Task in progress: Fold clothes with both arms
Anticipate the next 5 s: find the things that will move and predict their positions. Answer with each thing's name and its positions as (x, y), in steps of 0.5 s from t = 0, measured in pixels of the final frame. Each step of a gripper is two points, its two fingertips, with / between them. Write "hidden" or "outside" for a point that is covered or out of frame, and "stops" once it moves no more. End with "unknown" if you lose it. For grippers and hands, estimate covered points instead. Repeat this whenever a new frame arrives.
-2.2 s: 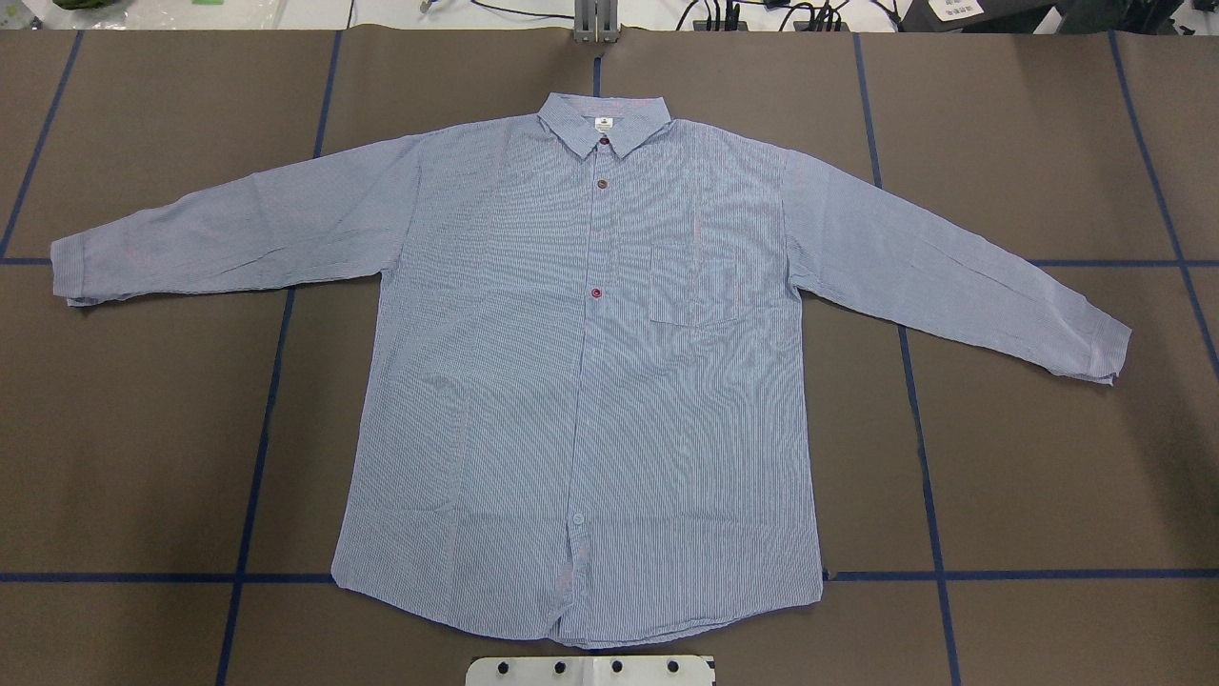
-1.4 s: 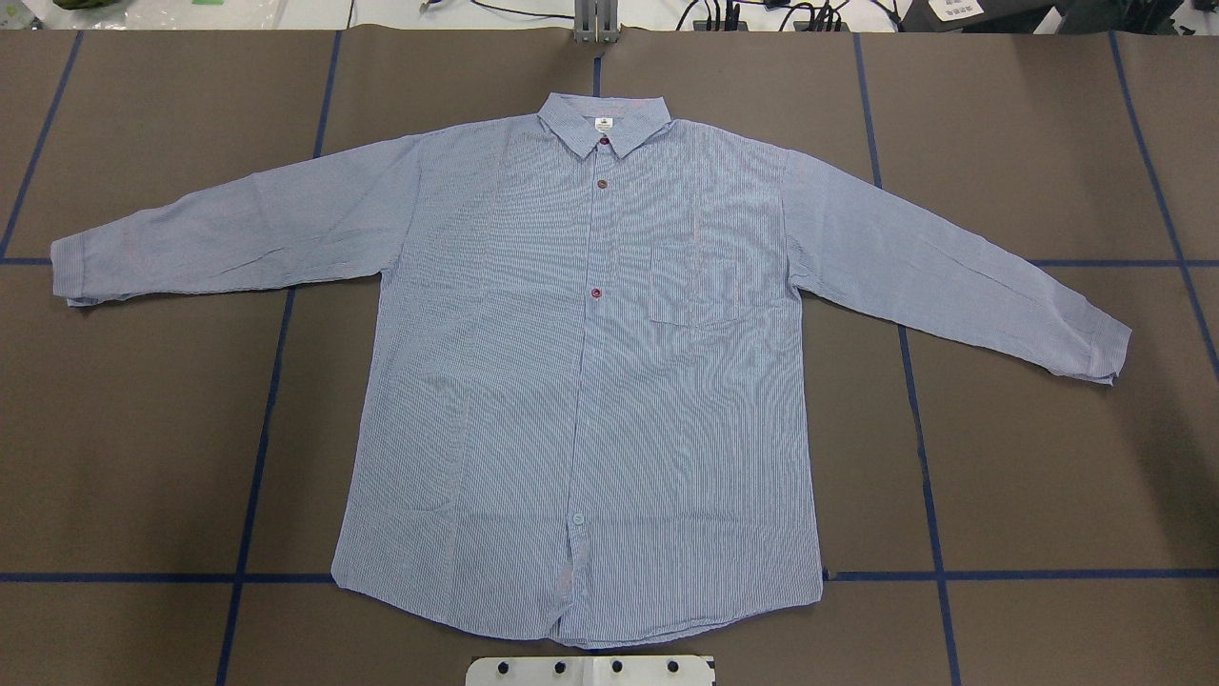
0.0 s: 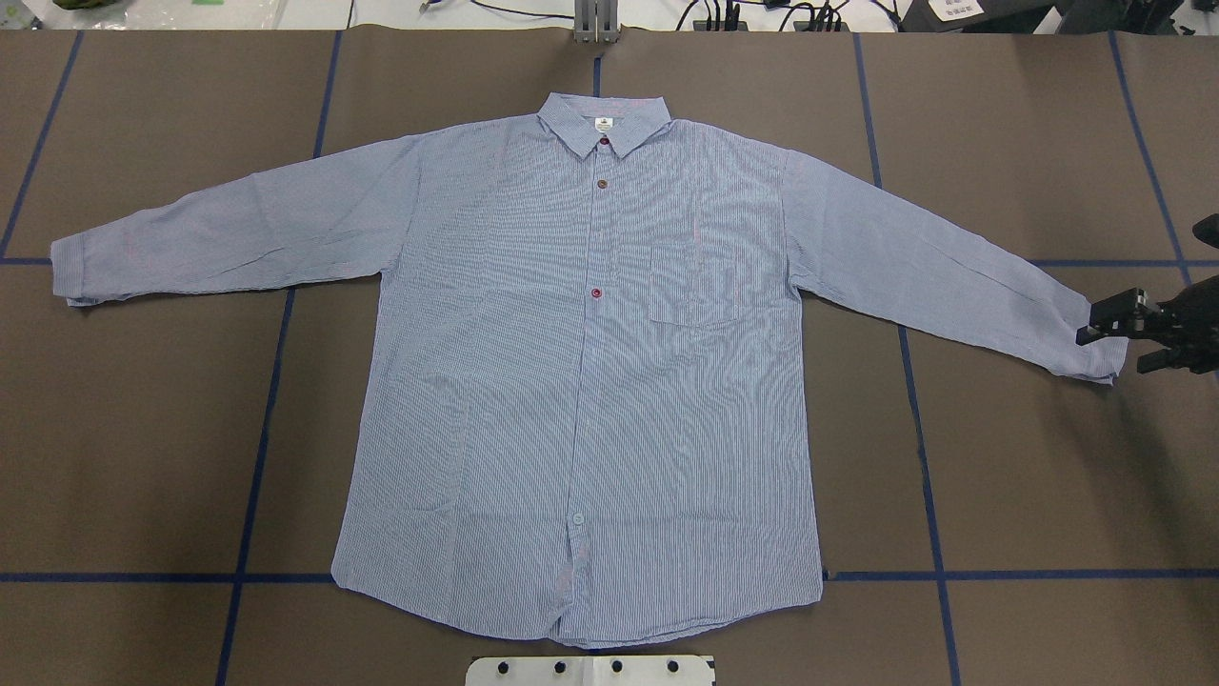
blue striped shirt: (587, 349) (587, 349) (587, 349) (586, 349) (583, 349) (580, 349) (569, 352) (555, 357) stops
robot's right gripper: (1077, 340)/(1134, 365) (1085, 356)/(1139, 381) (1080, 363)/(1129, 386) (1083, 369)/(1111, 383) (1089, 368)/(1090, 368) (1022, 294)/(1023, 295) (806, 229)/(807, 230) (607, 207)/(608, 207) (512, 207)/(514, 207) (492, 210)/(495, 211) (462, 212)/(477, 217)

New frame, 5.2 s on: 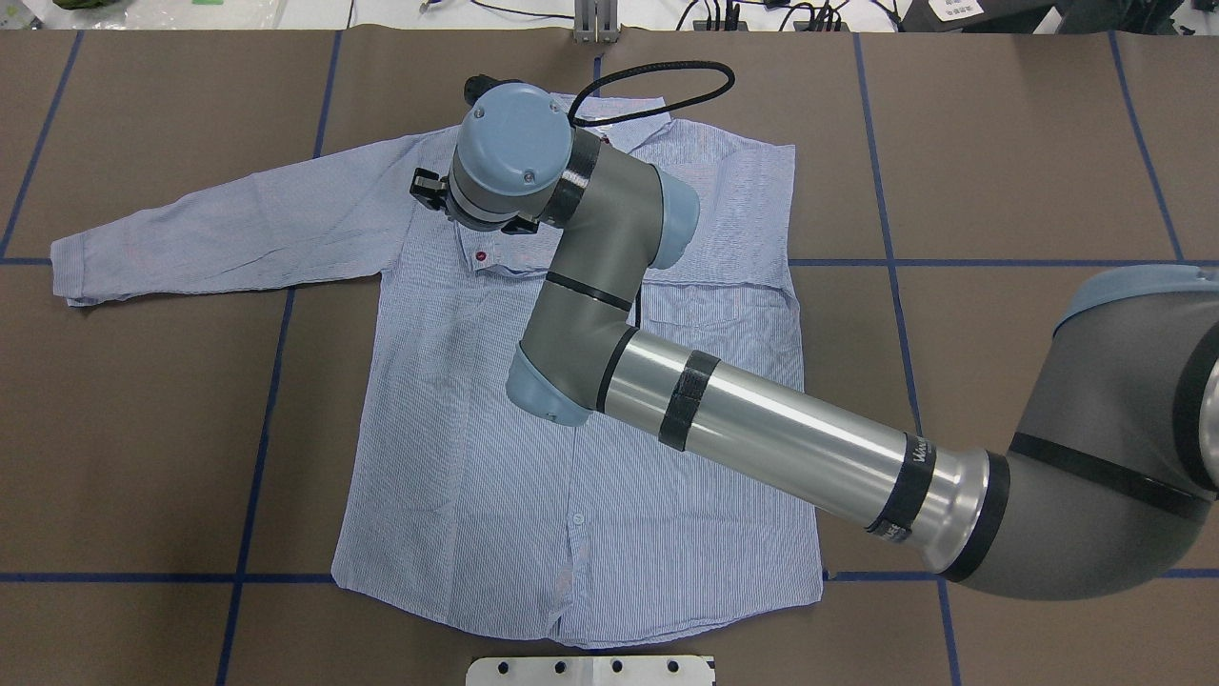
blue striped shirt: (552, 358) (552, 358) (552, 358) (552, 358) (552, 358) (555, 359) (560, 362) (567, 365) (579, 372) stops
robot's left gripper: outside outside outside (12, 295)/(60, 287) (48, 291)/(88, 284) (68, 286)/(80, 284) (110, 245)/(110, 245) (301, 183)/(301, 183) (544, 197)/(545, 197) (649, 222)/(650, 222) (681, 256)/(684, 254)
robot's right gripper: (451, 213)/(480, 223) (447, 202)/(515, 232) (616, 199)/(680, 235) (751, 214)/(814, 249) (782, 227)/(845, 260) (792, 227)/(855, 260) (814, 225)/(877, 258) (907, 236)/(974, 259) (941, 246)/(1010, 266) stops

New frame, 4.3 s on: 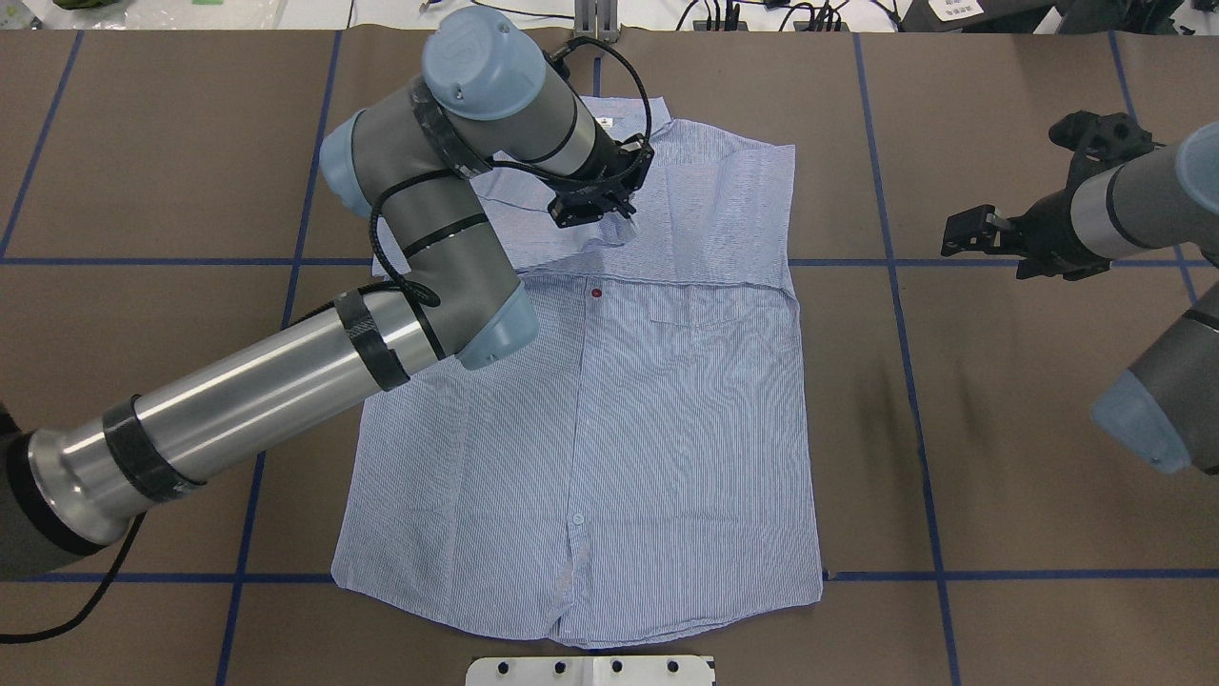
robot's left gripper: (626, 210)/(627, 209) (677, 248)/(678, 247) (685, 263)/(703, 251) (631, 283)/(695, 245) (506, 318)/(573, 290) (464, 327)/(530, 302) (462, 328)/(528, 302) (461, 327)/(527, 302) (457, 329)/(522, 304) (454, 330)/(520, 305) (418, 375)/(484, 348)
robot's right gripper: (944, 249)/(1013, 270) (944, 250)/(1013, 270) (952, 254)/(1021, 275) (910, 306)/(979, 329) (789, 462)/(854, 497) (778, 579)/(836, 622) (786, 586)/(836, 626) (789, 581)/(833, 618) (793, 578)/(829, 609) (803, 588)/(810, 595) (806, 568)/(807, 569)

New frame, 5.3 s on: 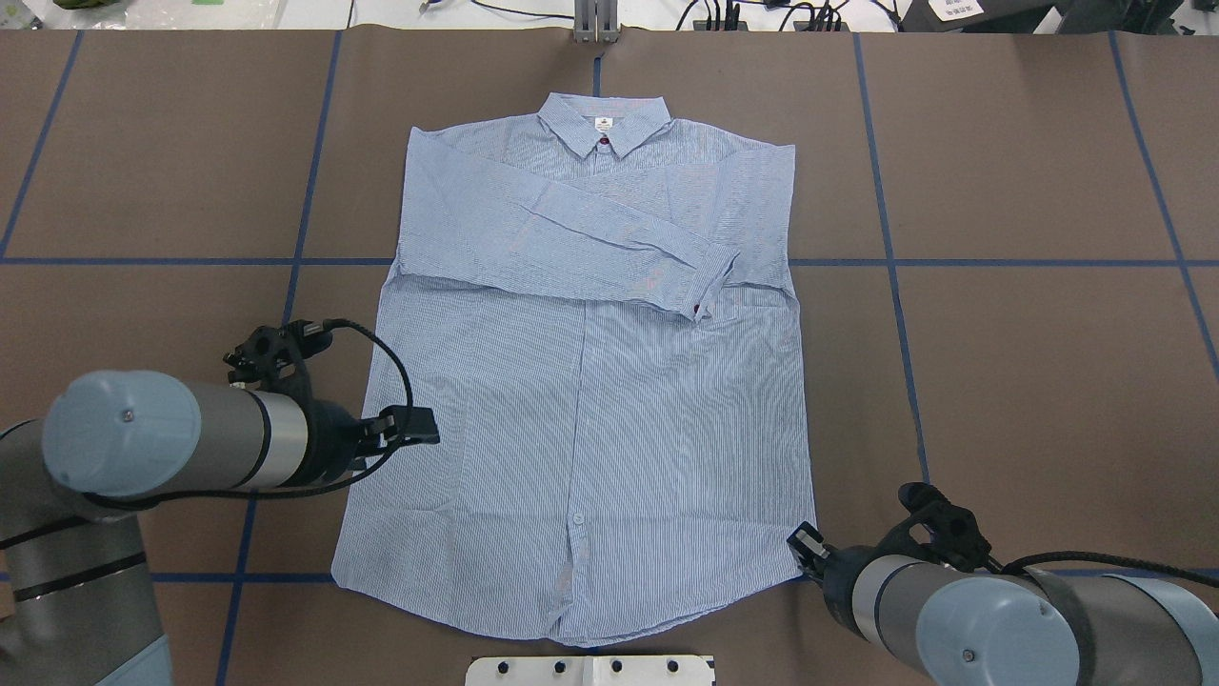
blue striped shirt: (587, 377) (587, 377) (587, 377) (587, 377) (587, 377) (587, 377) (587, 377) (588, 380) (586, 364) (583, 349) (581, 313)
robot's left gripper: (372, 456)/(439, 432) (345, 539)/(406, 511) (320, 561)/(378, 535) (322, 573)/(373, 550) (328, 574)/(369, 555) (338, 571)/(358, 562) (346, 568)/(346, 568) (346, 583)/(347, 583) (345, 599)/(345, 598) (351, 492)/(351, 492) (345, 309)/(345, 308)
robot's right gripper: (807, 564)/(807, 565) (807, 564)/(807, 564) (807, 564)/(807, 565) (807, 564)/(808, 565) (807, 564)/(808, 564) (806, 564)/(807, 565) (806, 563)/(807, 564) (817, 552)/(818, 553) (845, 544)/(846, 545) (829, 445)/(830, 446) (826, 323)/(827, 324)

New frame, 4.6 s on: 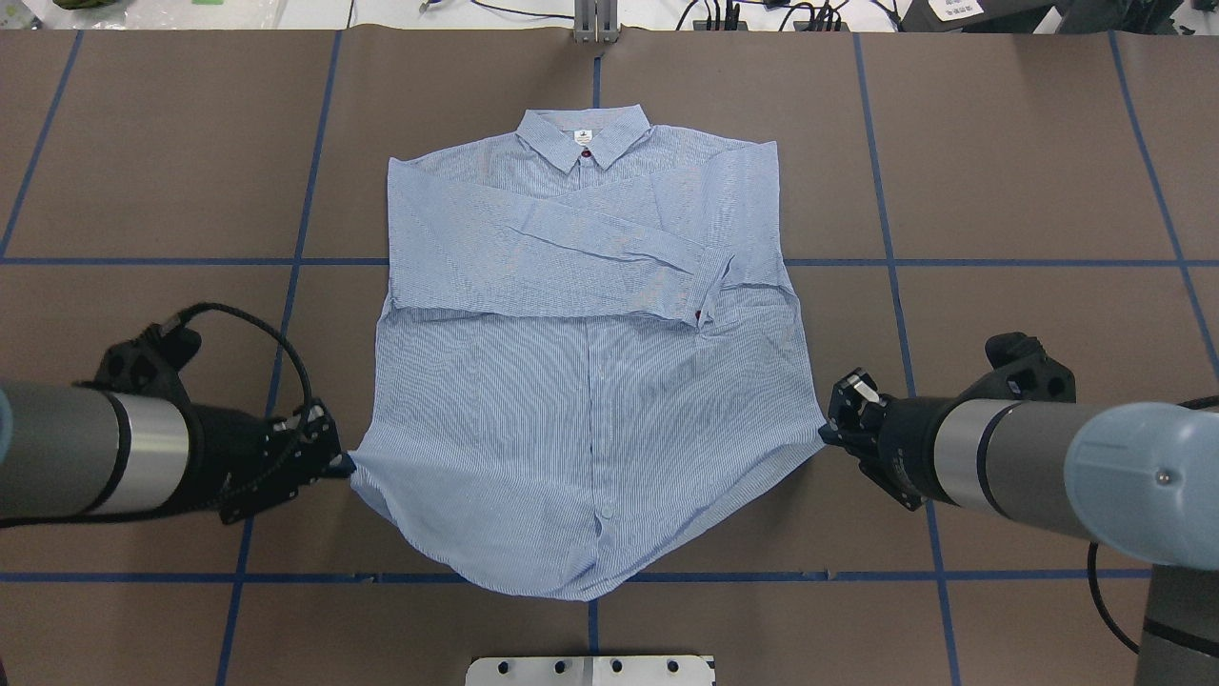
blue striped shirt: (583, 345) (580, 304) (578, 262) (577, 246) (577, 237) (579, 231) (583, 231) (585, 231) (585, 231) (585, 231) (590, 239)
robot's left gripper: (349, 446)/(349, 446) (336, 281)/(336, 280) (322, 193)/(322, 193) (346, 160)/(346, 160) (368, 139)/(369, 139) (377, 137)/(378, 135) (375, 139)/(379, 135) (367, 141)/(378, 133) (352, 147)/(373, 132) stops
robot's right gripper: (825, 417)/(826, 419) (833, 296)/(833, 297) (822, 219)/(822, 220) (792, 178)/(793, 179) (757, 163)/(758, 164) (771, 149)/(771, 150) (781, 133)/(781, 133) (774, 123)/(779, 130) (753, 130)/(785, 179) (760, 252)/(796, 308) (765, 274)/(801, 328)

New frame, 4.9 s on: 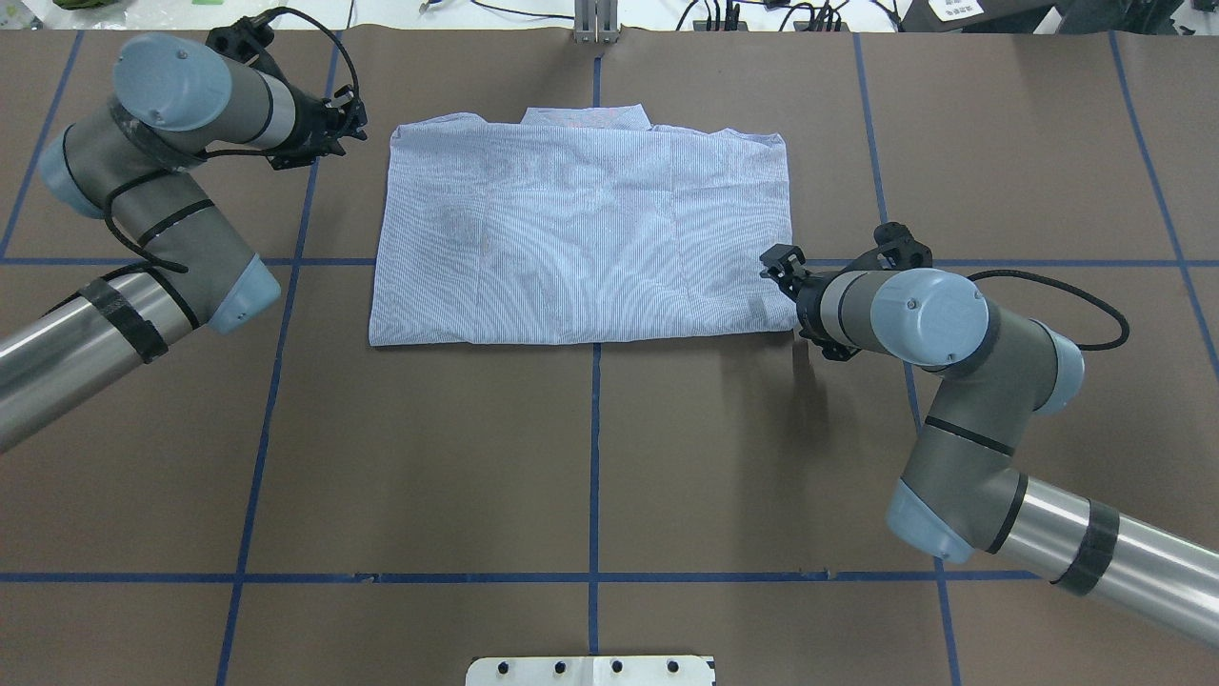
blue striped shirt: (585, 231) (612, 277) (639, 324) (664, 372) (676, 425) (687, 478) (689, 488) (689, 486) (672, 474) (645, 437) (618, 398)
robot's left gripper: (344, 149)/(364, 135) (344, 147)/(364, 133) (347, 162)/(366, 149) (331, 244)/(352, 228) (383, 362)/(409, 341) (437, 438)/(464, 414) (454, 455)/(481, 432) (463, 436)/(465, 434) (444, 378)/(445, 378) (457, 234)/(457, 234) (465, 159)/(488, 144)
robot's right gripper: (766, 273)/(802, 327) (772, 292)/(790, 321) (789, 381)/(790, 382) (791, 575)/(791, 577) outside (788, 684)/outside (815, 548)/(883, 620) (819, 524)/(885, 595) (821, 516)/(885, 587) (803, 501)/(864, 570) (743, 444)/(795, 511)

